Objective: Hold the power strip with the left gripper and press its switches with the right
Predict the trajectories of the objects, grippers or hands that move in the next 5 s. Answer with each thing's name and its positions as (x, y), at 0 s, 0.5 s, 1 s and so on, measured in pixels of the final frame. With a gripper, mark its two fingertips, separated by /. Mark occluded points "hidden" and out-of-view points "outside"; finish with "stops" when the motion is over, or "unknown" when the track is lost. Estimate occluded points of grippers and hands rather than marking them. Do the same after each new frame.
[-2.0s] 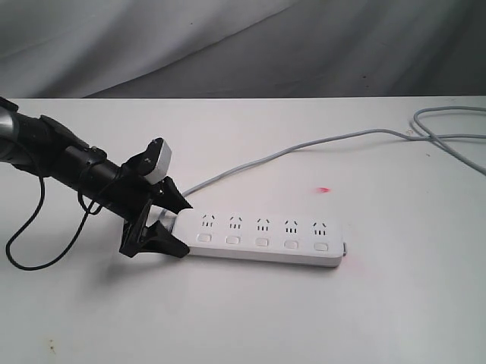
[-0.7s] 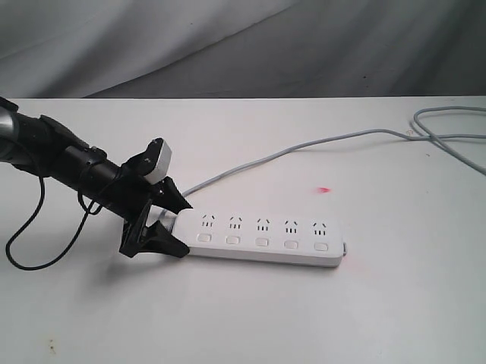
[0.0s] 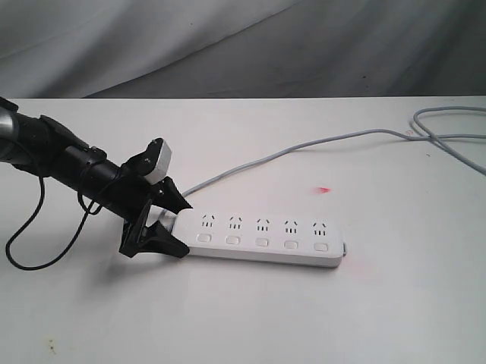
robot's left gripper: (180, 208)/(178, 240) (180, 208)/(178, 240) (180, 208)/(178, 240) (180, 208)/(178, 240) (180, 208)/(178, 240) (180, 208)/(178, 240) (180, 208)/(178, 240) (180, 208)/(178, 240) (180, 208)/(178, 240) (180, 208)/(178, 240) (164, 158)/(164, 205)

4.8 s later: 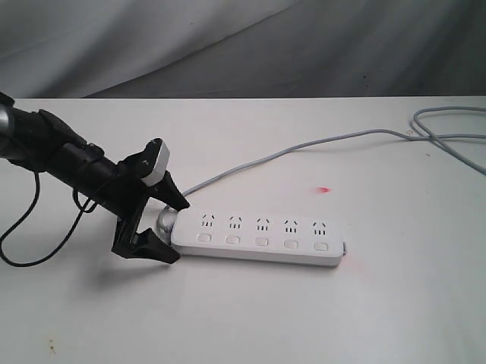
robot's left gripper: (176, 204)/(171, 248) (128, 79)/(135, 98) outside outside outside outside outside outside outside outside outside

